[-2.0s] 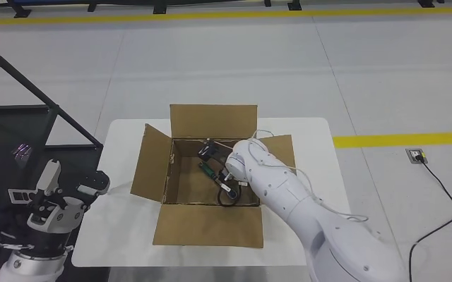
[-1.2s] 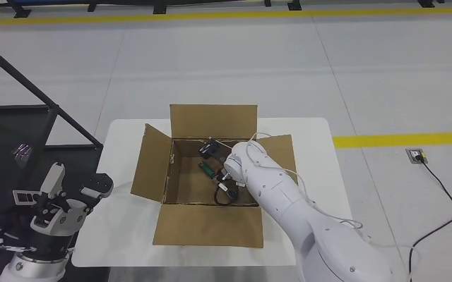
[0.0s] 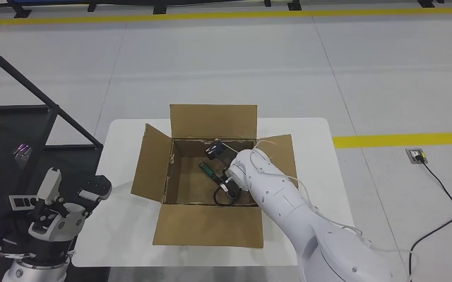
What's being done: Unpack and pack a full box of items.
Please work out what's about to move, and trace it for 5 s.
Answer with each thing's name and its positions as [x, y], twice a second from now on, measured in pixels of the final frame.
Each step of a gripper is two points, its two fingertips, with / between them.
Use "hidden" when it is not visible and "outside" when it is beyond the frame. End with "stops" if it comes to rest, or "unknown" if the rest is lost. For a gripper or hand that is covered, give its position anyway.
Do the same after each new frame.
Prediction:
silver metal socket: hidden hidden hidden [220, 160] [264, 166] [307, 172] [321, 179] [318, 183] [316, 185] hidden hidden
robot's left gripper: [104, 179]/[50, 172] [102, 178]/[48, 171] [102, 177]/[48, 169] [109, 174]/[58, 166] [98, 172]/[42, 163] [98, 172]/[42, 163] [98, 172]/[41, 163] [98, 172]/[42, 163] [98, 172]/[42, 163] [104, 177]/[53, 167] [89, 178]/[30, 170]
robot's right gripper: [218, 179]/[237, 164] [221, 178]/[231, 169] [215, 170]/[220, 164] [207, 165]/[213, 158] [287, 153]/[298, 149] [322, 168]/[332, 167] [317, 178]/[326, 177] [314, 182]/[322, 182] [305, 184]/[331, 183] [286, 153]/[335, 132] [211, 178]/[234, 144]

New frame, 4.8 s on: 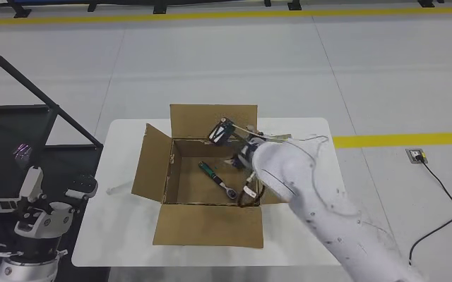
robot's left gripper: [90, 178]/[31, 170] [88, 176]/[30, 168] [82, 175]/[21, 165] [81, 174]/[18, 166] [83, 176]/[20, 168] [83, 176]/[20, 168] [86, 180]/[24, 174] [84, 178]/[22, 172] [84, 177]/[22, 171] [81, 179]/[17, 173] [84, 178]/[21, 172]
robot's right gripper: [225, 165]/[254, 129] [211, 193]/[232, 164] [211, 189]/[223, 176] [213, 190]/[225, 179] [217, 192]/[229, 181] [217, 192]/[229, 181] [207, 192]/[233, 169] [213, 194]/[229, 179] [217, 194]/[229, 183] [222, 184]/[223, 183] [210, 176]/[211, 175]

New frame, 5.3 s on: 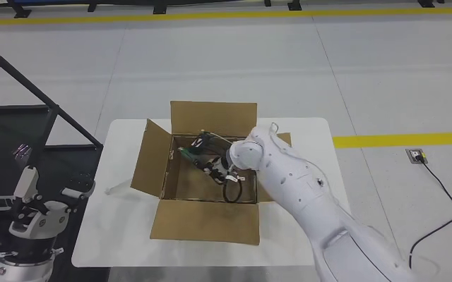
green-handled ratchet wrench: [201, 165] [230, 163] [258, 161] [300, 168] [334, 193] [332, 200] [326, 202] stops
robot's left gripper: [87, 176]/[25, 170] [87, 171]/[24, 164] [87, 171]/[25, 163] [86, 172]/[23, 165] [86, 172]/[23, 165] [86, 172]/[23, 165] [86, 172]/[23, 165] [86, 172]/[23, 165] [78, 172]/[11, 166] [75, 173]/[6, 167] [75, 173]/[6, 167]
robot's right gripper: [206, 174]/[207, 173] [237, 185]/[238, 184] [265, 182]/[266, 181] [328, 182]/[330, 182] [341, 209]/[342, 209] [332, 209]/[334, 209] [320, 210]/[332, 210] [321, 194]/[362, 198] [284, 190]/[312, 179] [262, 187]/[291, 177] [250, 184]/[281, 175]

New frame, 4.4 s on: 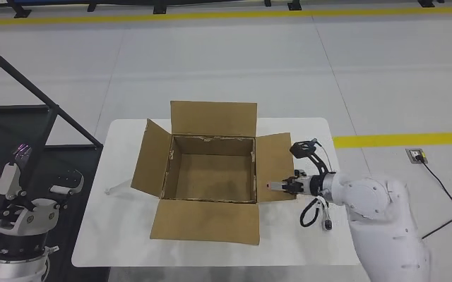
green-handled ratchet wrench: [326, 202] [326, 202] [326, 202] [326, 202] [326, 202] [326, 202] [326, 202] [326, 202] [326, 202] [341, 181] [324, 145]
robot's right gripper: [267, 187]/[295, 178] [252, 184]/[282, 175] [276, 179]/[311, 170] [315, 204]/[356, 204] [320, 206]/[361, 209] [311, 206]/[345, 208] [315, 208]/[339, 211] [318, 210]/[335, 212] [319, 209]/[329, 210] [333, 196]/[334, 196] [314, 148]/[315, 148]

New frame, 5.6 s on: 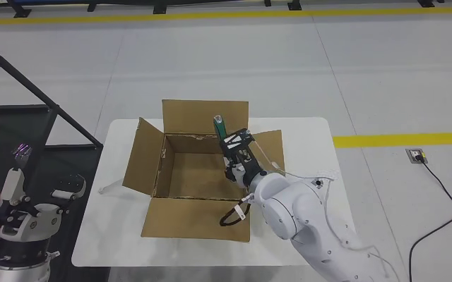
green-handled ratchet wrench: [225, 147] [218, 152] [213, 163] [212, 168] [213, 169] [215, 172] stops
robot's right gripper: [225, 158]/[226, 157] [220, 162]/[221, 162] [206, 172]/[207, 171] [214, 177]/[214, 176] [214, 177]/[214, 176] [205, 184]/[221, 169] [203, 176]/[213, 167] [193, 177]/[206, 163] [198, 194]/[230, 158] [198, 191]/[232, 153] [233, 171]/[278, 139]

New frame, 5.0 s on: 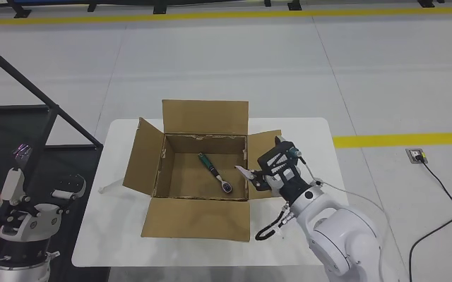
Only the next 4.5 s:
robot's left gripper: [77, 177]/[10, 172] [77, 177]/[10, 172] [77, 177]/[10, 172] [77, 177]/[10, 172] [66, 177]/outside stops
robot's right gripper: [233, 171]/[277, 139] [254, 171]/[299, 143] [296, 182]/[343, 168] [296, 182]/[343, 168] [302, 193]/[343, 180] [299, 192]/[338, 181] [302, 191]/[336, 184] [304, 188]/[329, 184] [311, 183]/[318, 182] [314, 182]/[320, 180]

